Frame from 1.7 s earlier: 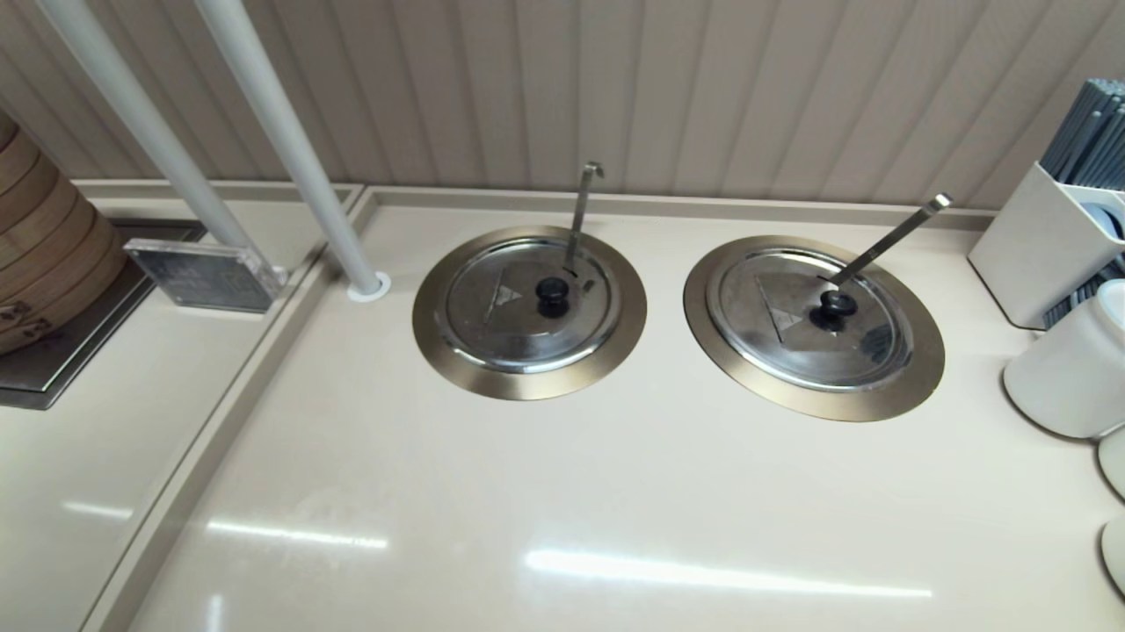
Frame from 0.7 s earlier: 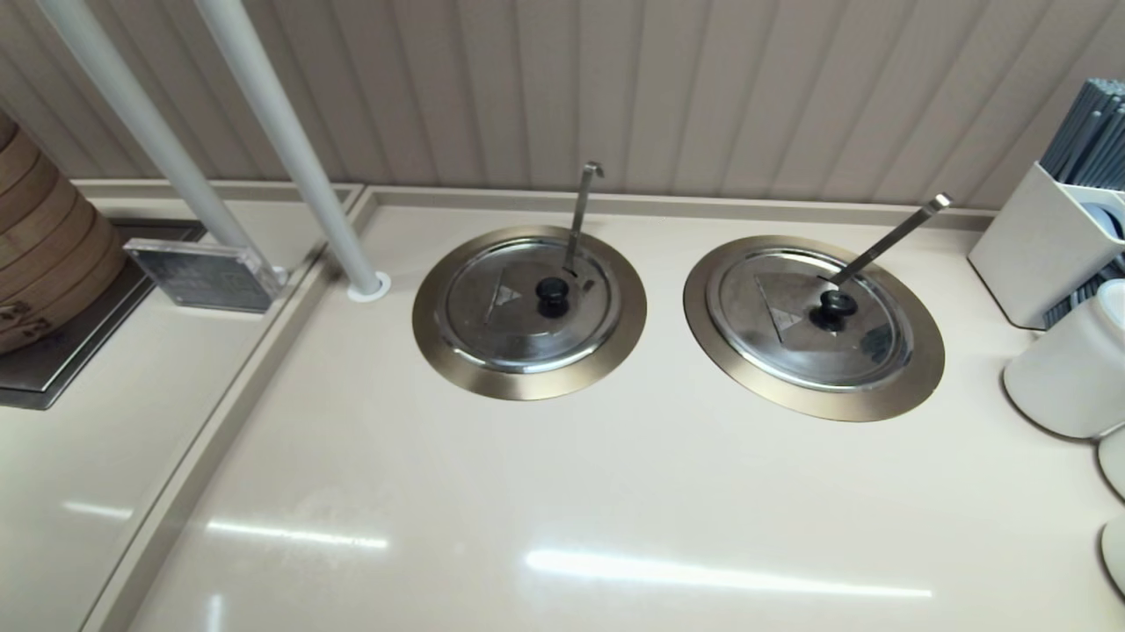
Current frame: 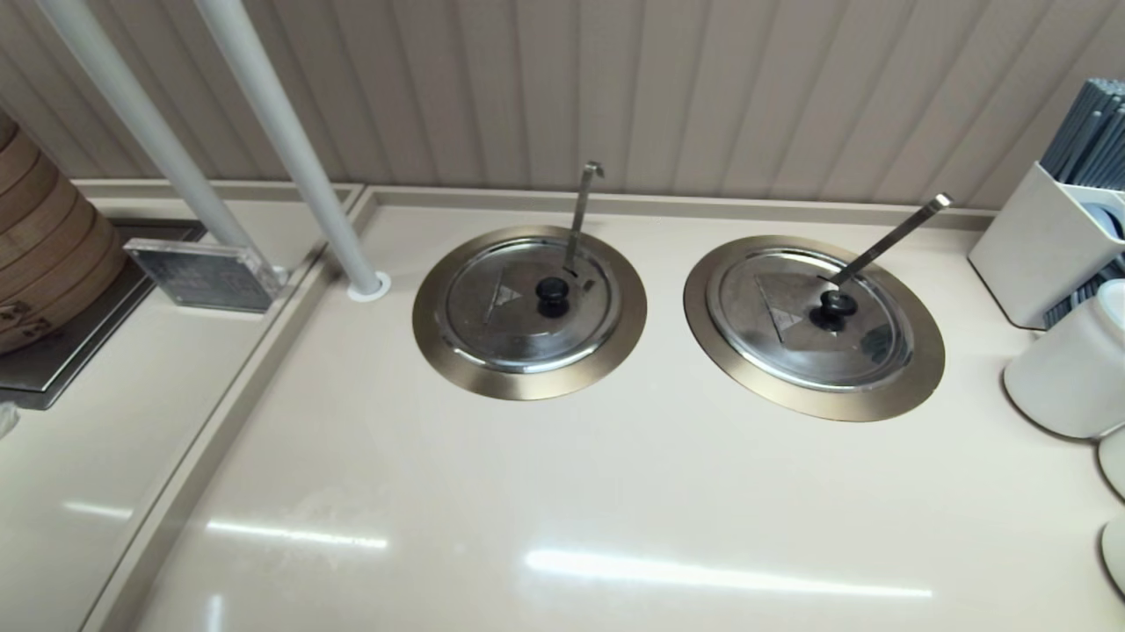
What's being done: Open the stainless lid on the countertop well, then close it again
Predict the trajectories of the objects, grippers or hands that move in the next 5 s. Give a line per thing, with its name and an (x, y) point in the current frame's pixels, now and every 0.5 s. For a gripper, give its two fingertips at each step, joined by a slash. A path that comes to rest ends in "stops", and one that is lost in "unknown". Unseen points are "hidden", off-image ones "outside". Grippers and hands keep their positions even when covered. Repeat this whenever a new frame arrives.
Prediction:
robot's left gripper: (4, 407)/(9, 407) (248, 226)/(310, 224) (398, 193)/(477, 193) (459, 200)/(544, 198) (456, 206)/(545, 213) (476, 233)/(559, 228) (482, 275)/(563, 268) (506, 282)/(587, 276) (512, 288)/(591, 284) (509, 278)/(589, 281) (506, 290)/(582, 293)

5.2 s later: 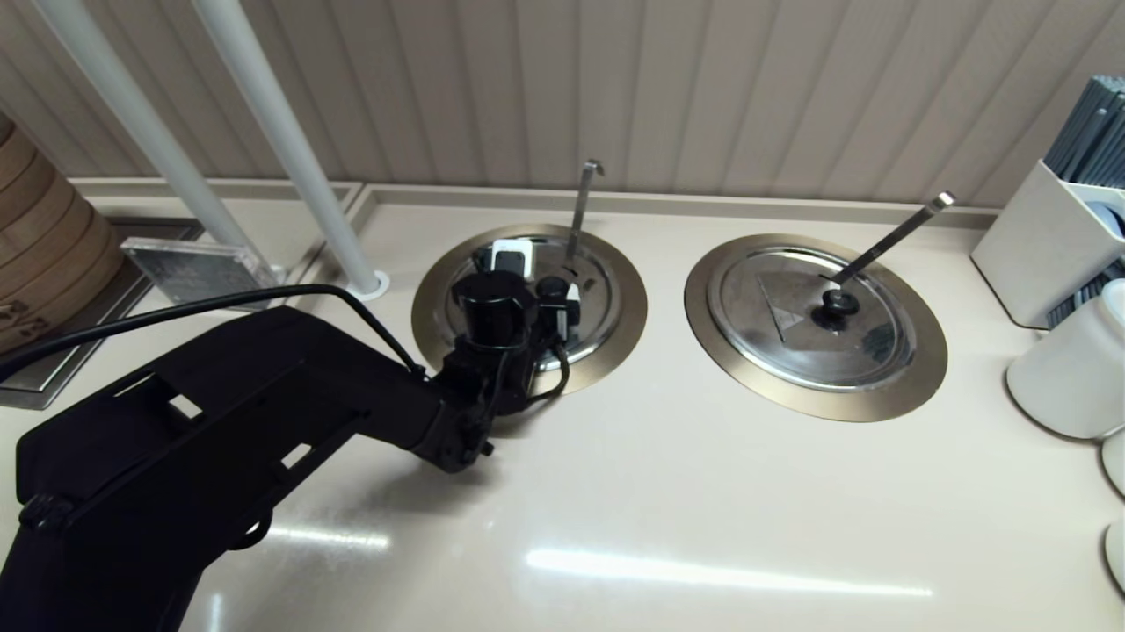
hinged stainless lid with black knob: (538, 295) (538, 295) (538, 295) (538, 295) (534, 288) (524, 277) (509, 270) (496, 266) (488, 265) stops
robot's left gripper: (504, 285)/(579, 288) (510, 281)/(583, 283) (504, 282)/(576, 284) (497, 274)/(570, 275) (491, 265)/(565, 264) (461, 241)/(539, 238) (437, 224)/(517, 218) (412, 213)/(492, 206) (387, 198)/(469, 190) (370, 171)/(455, 157) (457, 184)/(539, 142)

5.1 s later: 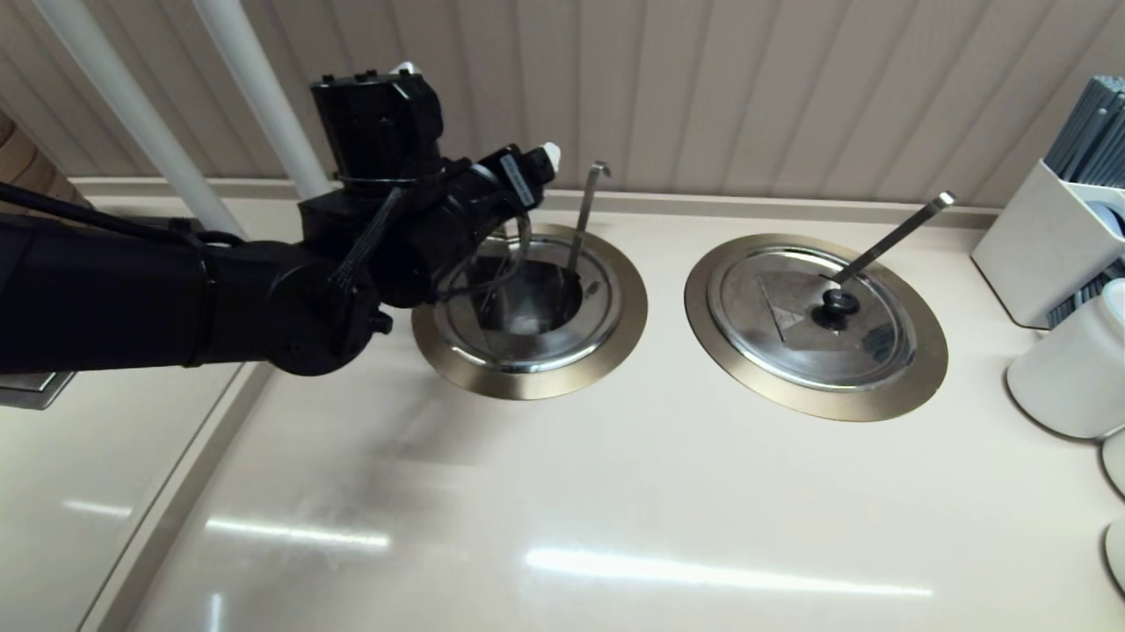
hinged stainless lid with black knob: (485, 265) (485, 265) (485, 265) (484, 266) (464, 273) (452, 281) stops
robot's left gripper: (473, 188)/(558, 147) (485, 220)/(571, 195) (464, 219)/(549, 199) (460, 219)/(546, 201) (482, 246)/(565, 247) (521, 250)/(600, 251) (546, 249)/(622, 252) (551, 245)/(623, 248) (543, 245)/(614, 250) (550, 245)/(600, 248) (575, 244)/(578, 245)

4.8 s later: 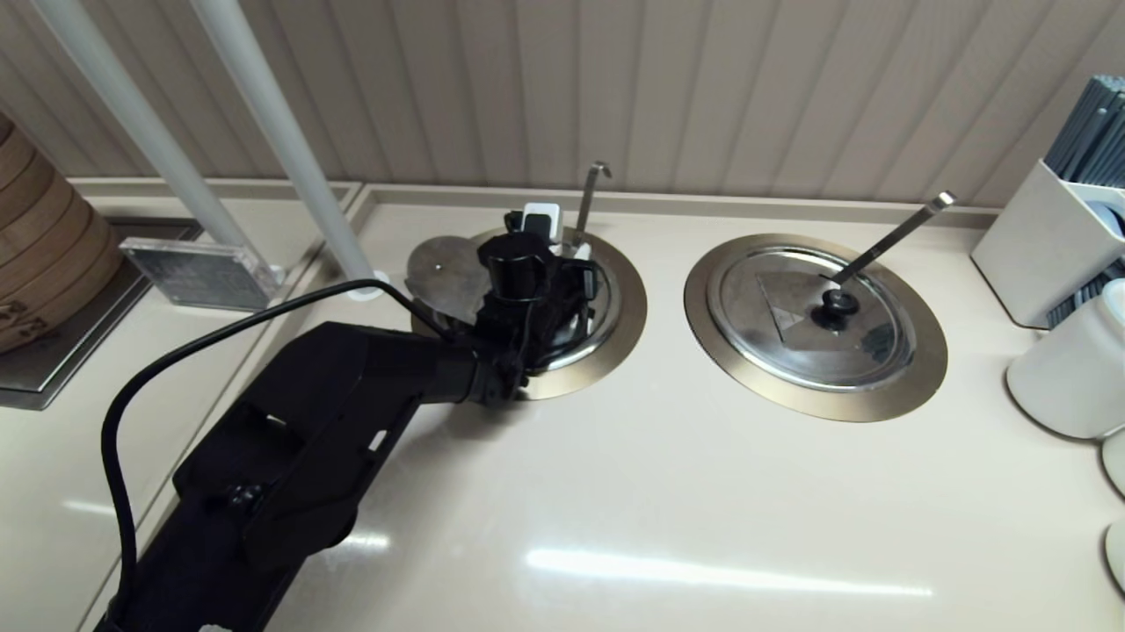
steel ladle with hooked handle: (578, 233) (569, 233) (559, 221) (547, 210) (534, 198) (532, 203) (531, 211) (534, 216) (537, 221) (526, 207) (513, 192)
robot's left gripper: (566, 244)/(587, 246) (575, 241)/(578, 241) (568, 223)/(571, 223) (546, 199)/(550, 199) (544, 194)/(548, 194) (547, 189)/(551, 189) (538, 198)/(541, 198) (533, 209)/(537, 210) (548, 224)/(551, 225) (536, 174)/(540, 174) (522, 170)/(526, 170)

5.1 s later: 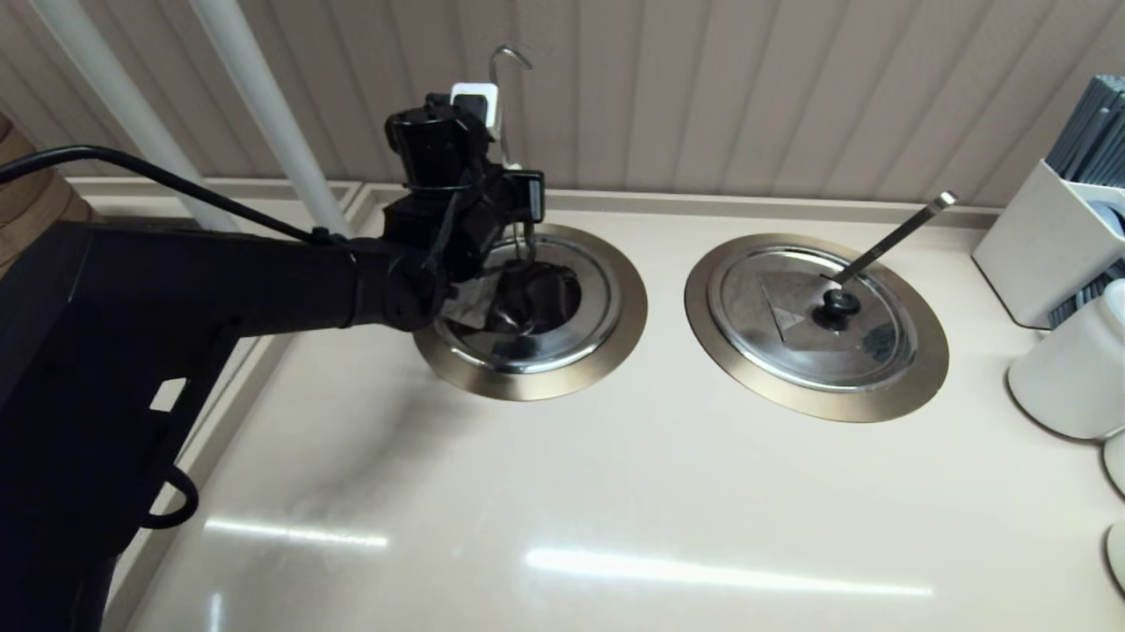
steel ladle with hooked handle: (512, 190) (517, 216) (541, 215) (544, 214) (529, 223) (526, 230) (538, 232) (549, 235) (562, 241) stops
robot's left gripper: (517, 166)/(521, 166) (523, 201)/(527, 202) (556, 213)/(560, 213) (560, 205)/(564, 205) (536, 215)/(540, 216) (523, 222)/(527, 223) (542, 237)/(546, 238) (564, 228)/(568, 228) (572, 246)/(575, 246) stops

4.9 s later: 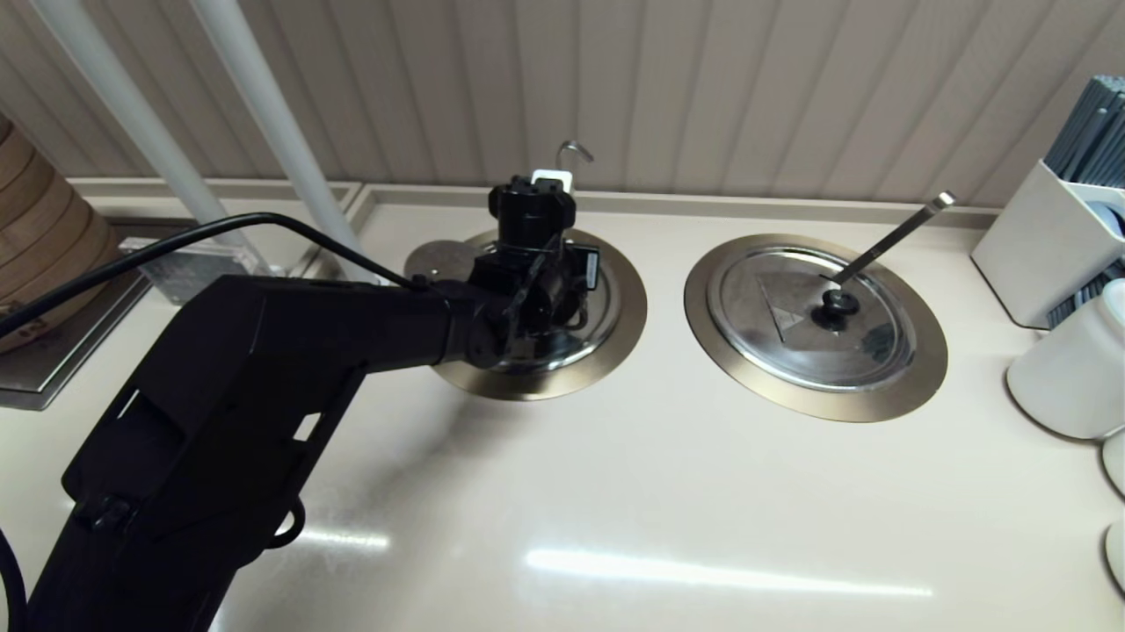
steel ladle with hooked handle: (557, 239) (570, 234) (578, 228) stops
robot's left gripper: (567, 245)/(570, 246) (557, 246)/(580, 249) (541, 237)/(597, 243) (527, 258)/(596, 266) (486, 269)/(566, 265) (364, 264)/(447, 230) (364, 286)/(442, 248) (387, 309)/(458, 276) (399, 299)/(468, 266) (406, 292)/(473, 259) (418, 282)/(485, 249)

